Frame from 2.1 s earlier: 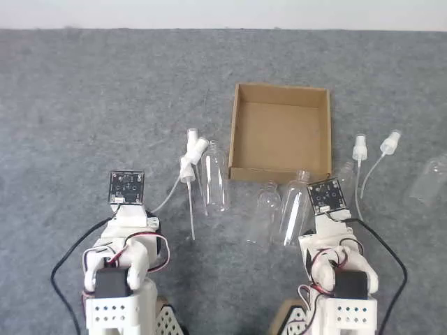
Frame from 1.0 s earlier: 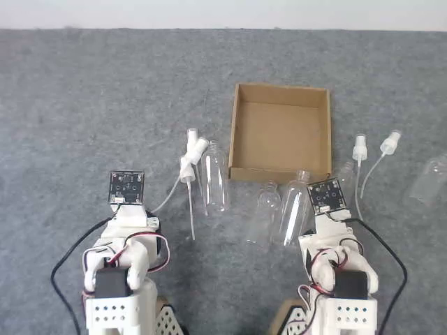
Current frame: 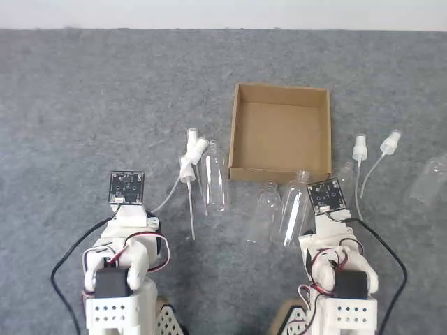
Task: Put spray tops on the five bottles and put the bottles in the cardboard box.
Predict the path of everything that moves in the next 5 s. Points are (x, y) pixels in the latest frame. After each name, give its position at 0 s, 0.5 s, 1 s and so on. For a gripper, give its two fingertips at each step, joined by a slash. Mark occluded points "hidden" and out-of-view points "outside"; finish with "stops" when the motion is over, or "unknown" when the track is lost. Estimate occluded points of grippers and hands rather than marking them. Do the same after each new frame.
left gripper: (142, 215)/(147, 215) (142, 215)/(147, 215) (142, 215)/(147, 215) (142, 215)/(147, 215) (142, 215)/(147, 215) (142, 215)/(147, 215) (142, 215)/(147, 216) (146, 208)/(153, 211) (167, 164)/(183, 172) (182, 142)/(200, 151) (182, 140)/(195, 146)
right gripper: (318, 222)/(323, 221) (318, 222)/(323, 221) (338, 209)/(345, 209) (390, 174)/(411, 179) (413, 165)/(441, 175) (412, 176)/(440, 189) (407, 182)/(434, 196) (402, 199)/(426, 211) (400, 208)/(424, 217) (398, 214)/(423, 221) (397, 214)/(423, 221)

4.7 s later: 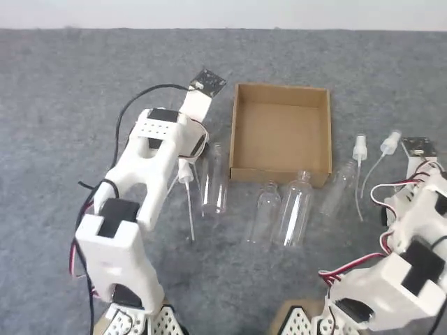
white spray top: (183, 166) hidden hidden hidden hidden hidden hidden (133, 102) (147, 103) (152, 110) (158, 117)
left gripper: (184, 147)/(200, 154) (181, 135)/(192, 141) (169, 156)/(180, 161) (161, 169)/(172, 174) (161, 169)/(172, 174) (155, 149)/(168, 153) (130, 96)/(147, 96) (113, 59)/(131, 57) (126, 62)/(142, 59) (131, 71)/(147, 67) (135, 80)/(152, 75)
right gripper: (398, 214)/(423, 221) (397, 215)/(423, 222) (399, 203)/(429, 208) (398, 199)/(428, 204) (399, 197)/(426, 204) (370, 171)/(398, 171) (270, 160)/(297, 144) (193, 182)/(219, 156) (182, 188)/(210, 162) stops

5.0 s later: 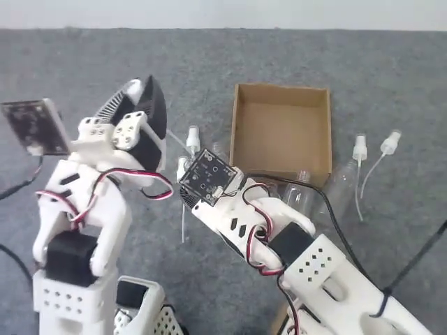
clear plastic bottle: hidden hidden (213, 188) (220, 183) (235, 159) (234, 147) (231, 158) (233, 159) (256, 127) (260, 104) (261, 103)
white spray top: (158, 117) (174, 133) (188, 149) (202, 155) (230, 119) (231, 105) (228, 117) (231, 120) (261, 88) (263, 70) (265, 70)
left gripper: (135, 80)/(152, 75) (155, 95)/(170, 93) (170, 106)/(189, 107) (166, 110)/(195, 112) (159, 140)/(189, 144) (180, 156)/(216, 167) (188, 157)/(224, 171) (198, 161)/(230, 179) (193, 162)/(226, 177) (182, 157)/(186, 158) (182, 157)/(186, 158)
right gripper: (181, 188)/(210, 162) (182, 184)/(206, 156) (184, 181)/(204, 151) (192, 173)/(215, 145) (212, 135)/(245, 123) (212, 123)/(245, 112) (209, 137)/(242, 125) (210, 138)/(244, 126) (237, 102)/(269, 96) (242, 82)/(272, 78) (245, 82)/(272, 78)

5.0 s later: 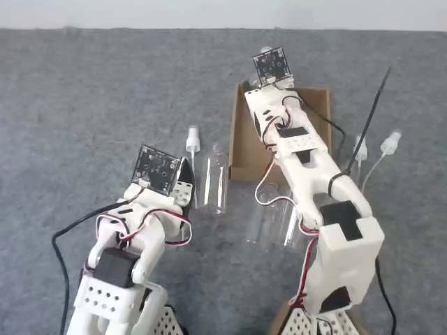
white spray top: (265, 70) (265, 70) (270, 70) hidden hidden hidden hidden (263, 80) stops
right gripper: (245, 82)/(272, 78) (245, 82)/(272, 78) (249, 79)/(281, 75) (246, 78)/(283, 72) (244, 79)/(285, 70) (247, 72)/(290, 63) (257, 71)/(302, 62) (316, 121)/(356, 119) (309, 179)/(344, 174) (280, 206)/(311, 197) (277, 215)/(304, 208)

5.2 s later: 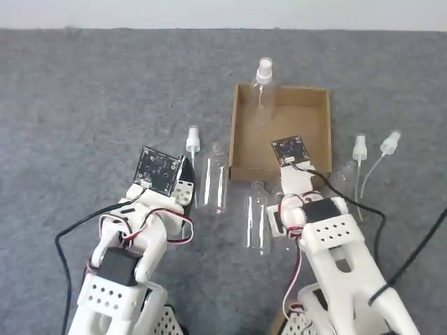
clear plastic bottle: (288, 215) (340, 209) (391, 202) hidden hidden hidden hidden hidden (430, 213) hidden hidden
clear plastic bottle: (258, 218) (271, 219) (285, 219) (285, 219) (285, 219) (285, 219) (285, 219) (285, 219) (285, 219) (285, 219) hidden
white spray top: (184, 189) (184, 189) (184, 189) (179, 190) (166, 194) (163, 197) (160, 201) (156, 204) (156, 204) (153, 202) (149, 169)
left gripper: (183, 156)/(187, 156) (177, 158)/(190, 161) (170, 161)/(193, 165) (170, 165)/(187, 167) (168, 167)/(180, 170) (166, 171)/(177, 173) (163, 174)/(174, 177) (160, 177)/(171, 180) (160, 177)/(171, 180) (154, 176)/(166, 178) (141, 141)/(157, 141)
right gripper: (277, 218)/(302, 213) (329, 212)/(354, 207) (381, 206)/(406, 200) (411, 225)/(437, 225) (419, 219)/(444, 222) (419, 213)/(444, 218) (420, 207)/(444, 215) (420, 200)/(444, 211) (415, 174)/(441, 181) (313, 158)/(341, 149) (261, 180)/(288, 163)

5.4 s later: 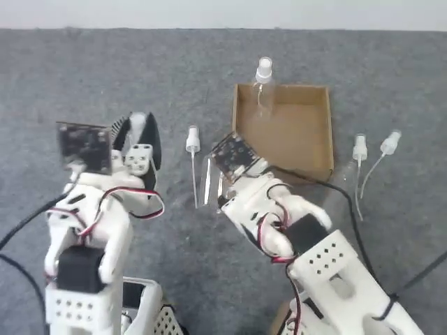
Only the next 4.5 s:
white spray top: (145, 143) (145, 128) (172, 134) (177, 137) (182, 141) (187, 144) (193, 156) (196, 169) (196, 175) (196, 175)
left gripper: (131, 113)/(151, 112) (116, 89)/(135, 85) (146, 97)/(166, 91) (152, 100)/(171, 95) (158, 103)/(176, 99) (164, 105)/(182, 103) (171, 118)/(188, 117) (158, 118)/(182, 116) (134, 121)/(163, 119) (168, 131)/(190, 134)
right gripper: (219, 198)/(246, 175) (196, 201)/(221, 175) (195, 200)/(221, 174) (195, 200)/(221, 175) (195, 200)/(221, 175) (196, 200)/(221, 175) (190, 193)/(216, 168) stops

